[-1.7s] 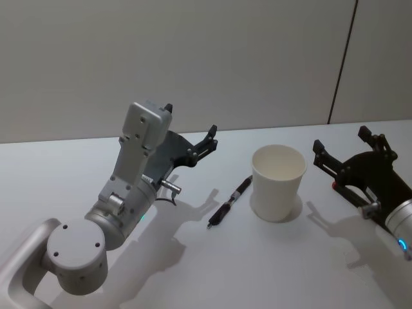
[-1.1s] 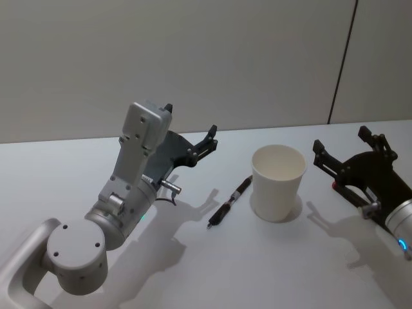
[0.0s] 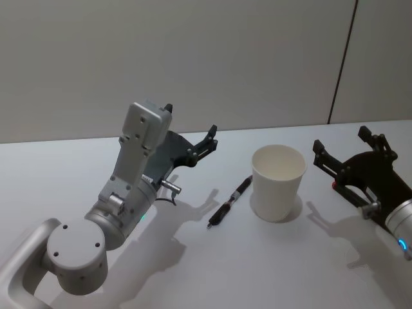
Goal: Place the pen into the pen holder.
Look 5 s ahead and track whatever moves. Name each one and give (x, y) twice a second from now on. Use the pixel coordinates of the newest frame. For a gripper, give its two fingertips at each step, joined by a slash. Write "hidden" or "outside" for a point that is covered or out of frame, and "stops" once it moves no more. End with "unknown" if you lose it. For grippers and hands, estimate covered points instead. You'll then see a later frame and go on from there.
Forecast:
robot's right gripper: (317, 143)/(360, 129) (317, 143)/(360, 129) (317, 143)/(360, 129) (312, 142)/(355, 124) (309, 146)/(347, 118) (325, 158)/(355, 122) (361, 179)/(381, 139) (375, 182)/(393, 143) (358, 175)/(379, 140) (347, 188)/(375, 160) (351, 210)/(382, 187)

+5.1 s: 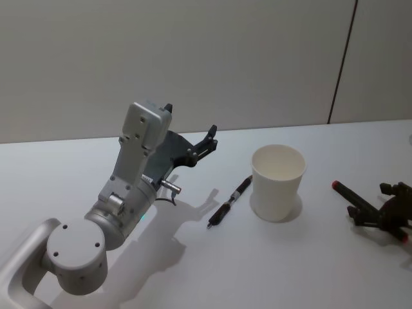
black marker with red ends: (370, 211) (370, 212) (369, 213) (366, 215) (364, 217) (364, 218) (364, 219) (363, 218) (363, 205) (364, 169) (368, 121)
robot's right gripper: (350, 210)/(381, 188) (344, 202)/(375, 181) (338, 211)/(368, 190) (335, 217)/(359, 199) (338, 217)/(351, 207) (339, 217)/(350, 209) (342, 216)/(349, 211) (343, 215)/(349, 211) (342, 201)/(348, 196) (343, 160)/(349, 154) (349, 108)/(356, 102)

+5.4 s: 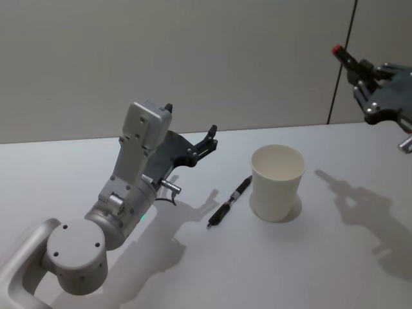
black marker with red ends: (372, 82) (321, 97) (282, 109) (270, 115) (269, 134) (273, 163) (285, 172) (279, 165) stops
robot's right gripper: (352, 74)/(360, 67) (308, 86)/(315, 79) (260, 100)/(266, 93) (253, 106)/(259, 99) (251, 107)/(258, 100) (242, 114)/(263, 93) (238, 118)/(271, 84) (291, 74)/(331, 36) (379, 19)/outside outside (400, 2)/outside

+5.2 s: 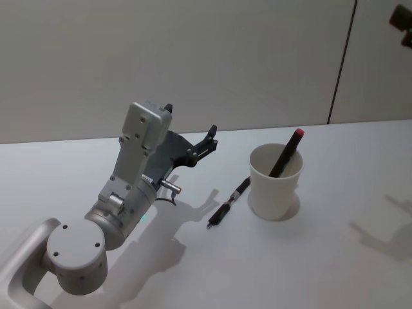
robot's left gripper: (171, 108)/(212, 129) (171, 114)/(212, 136) (178, 140)/(217, 162) (181, 151)/(221, 174) (184, 152)/(223, 176) (181, 160)/(221, 181) (179, 171)/(219, 190) (185, 175)/(224, 194) (184, 173)/(223, 192) (198, 183)/(236, 200) (206, 195)/(244, 212)
robot's right gripper: (398, 11)/outside (402, 50)/outside outside outside outside outside outside stops

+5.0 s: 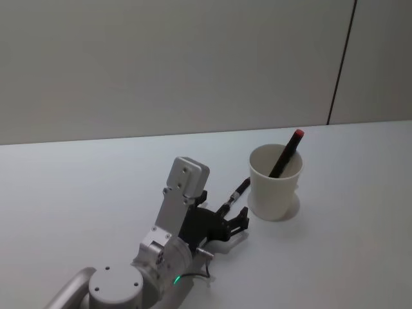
black ballpoint pen: (230, 201) (230, 201) (230, 201) (232, 201) (237, 202) (239, 203) (238, 202) (218, 165) (193, 119) (168, 74) (155, 49)
robot's left gripper: (206, 195)/(244, 212) (208, 204)/(246, 222) (211, 206)/(248, 225) (216, 209)/(245, 224) (224, 214)/(235, 220) (226, 215)/(233, 219) (226, 215)/(233, 219) (214, 192)/(222, 195) (194, 148)/(202, 151) (161, 99)/(171, 100) (138, 70)/(148, 70)

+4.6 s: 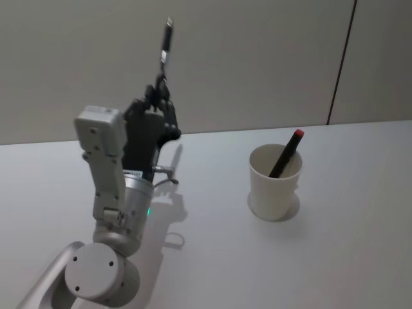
black ballpoint pen: (163, 64) (153, 46) (188, 58) (228, 85) (232, 86) (202, 59) (182, 57) (169, 66) (155, 73) (149, 77) (153, 80)
robot's left gripper: (154, 90)/(164, 90) (141, 70)/(151, 70) (173, 83)/(183, 85) (213, 112)/(222, 116) (215, 110)/(223, 115) (185, 84)/(194, 88) (167, 84)/(177, 87) (155, 93)/(165, 96) (142, 101)/(151, 103) (135, 103)/(145, 106) (137, 106)/(146, 109)
robot's right gripper: outside outside (398, 140)/outside (388, 18)/(401, 7) (380, 46)/(395, 35) (366, 115)/(387, 106) (341, 116)/(365, 116) (290, 98)/(313, 95) (240, 97)/(265, 93) (200, 103)/(228, 100) (174, 94)/(203, 94)

